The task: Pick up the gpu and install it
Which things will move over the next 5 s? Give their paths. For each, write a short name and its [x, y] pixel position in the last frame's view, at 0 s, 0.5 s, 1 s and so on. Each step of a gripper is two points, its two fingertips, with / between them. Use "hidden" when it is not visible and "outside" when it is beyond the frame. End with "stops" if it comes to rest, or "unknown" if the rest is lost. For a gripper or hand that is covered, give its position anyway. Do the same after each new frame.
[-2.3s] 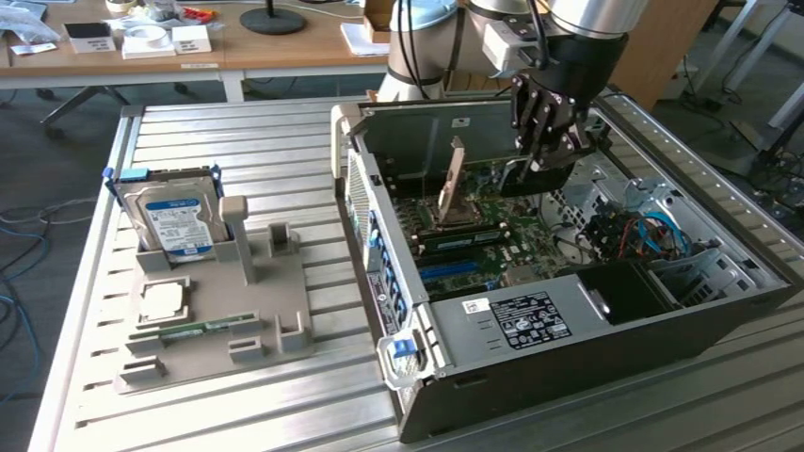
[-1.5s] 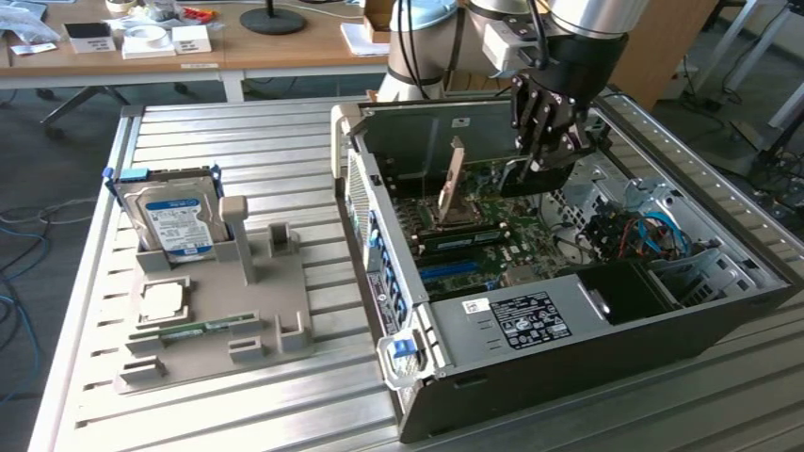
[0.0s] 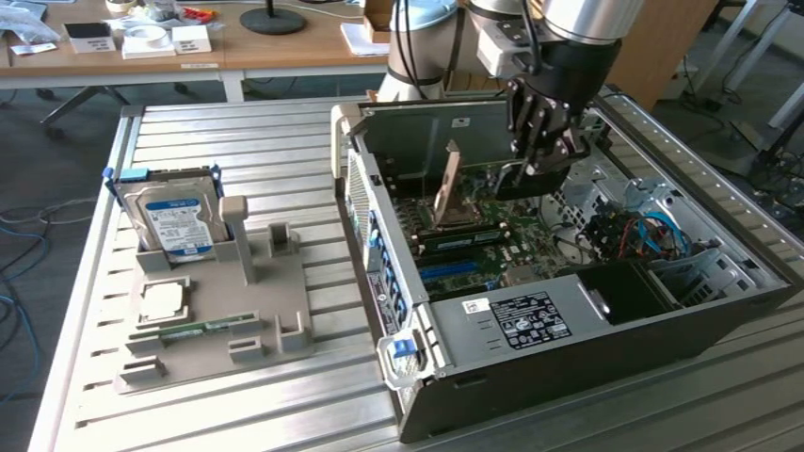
graphics card: [500, 183] [498, 186] [497, 189] [495, 192] [494, 193] [494, 193] [494, 194] [493, 197] stops
gripper: [516, 172]/[522, 182] [514, 176]/[520, 186] [513, 179]/[519, 189] [512, 181]/[518, 191] [511, 183]/[516, 193] [511, 183]/[516, 193] [511, 183]/[516, 193] [510, 186]/[515, 196] stops

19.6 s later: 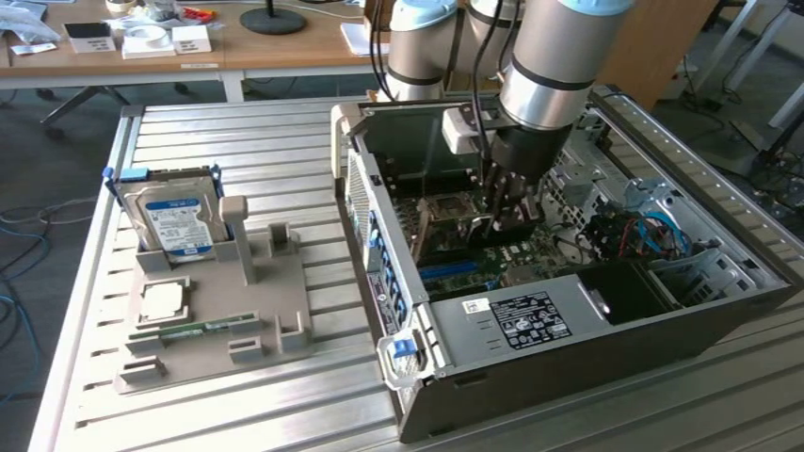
gripper: [488, 223]/[492, 234] [485, 226]/[489, 237] [482, 229]/[487, 240] [482, 230]/[487, 240] [482, 230]/[487, 240] [478, 230]/[483, 240] stops

